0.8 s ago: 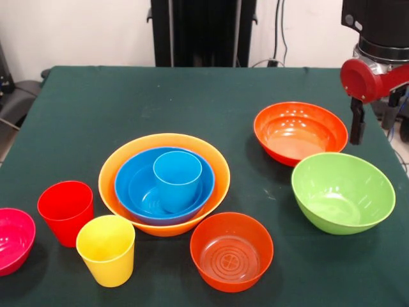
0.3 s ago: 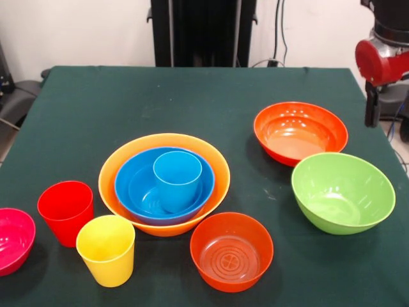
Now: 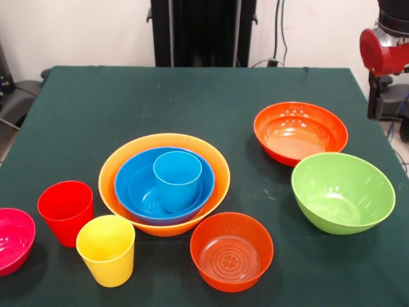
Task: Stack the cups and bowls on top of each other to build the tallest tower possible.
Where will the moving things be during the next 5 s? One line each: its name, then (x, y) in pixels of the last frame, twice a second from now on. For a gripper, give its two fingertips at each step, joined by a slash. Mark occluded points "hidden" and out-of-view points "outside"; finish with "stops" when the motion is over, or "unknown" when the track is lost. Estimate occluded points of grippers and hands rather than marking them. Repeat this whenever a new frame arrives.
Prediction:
green bowl: (343, 193) (343, 193) (343, 193) (343, 193) (343, 193) (335, 190) (317, 181) (305, 172) (317, 168) (322, 177) (322, 177)
shallow red-orange bowl: (300, 134) (300, 134) (300, 134) (300, 134) (300, 134) (300, 134) (299, 129) (297, 124) stops
gripper: outside/(385, 119) outside/(378, 117) (403, 130)/(374, 135) (385, 142)/(359, 147) (355, 158)/(331, 162) (325, 169)/(304, 173) (300, 177)/(280, 180) (284, 179)/(264, 182) (281, 178)/(260, 181) (283, 176)/(260, 178) (284, 176)/(261, 178)

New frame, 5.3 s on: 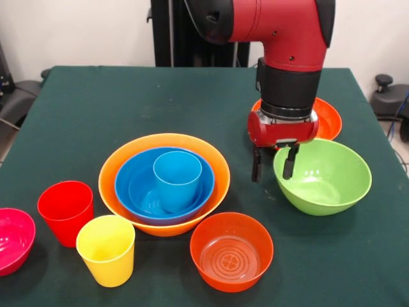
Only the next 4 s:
green bowl: (322, 177) (326, 178) (332, 181) (339, 182) (342, 176) (336, 148) (326, 113) (301, 78) (267, 59)
gripper: (287, 180)/(264, 183) (291, 184)/(271, 187) (295, 189)/(284, 191) (299, 191)/(293, 192) (305, 184)/(305, 184) (293, 154)/(293, 154) (279, 116)/(279, 116) (253, 79)/(253, 79) (221, 58)/(221, 58)

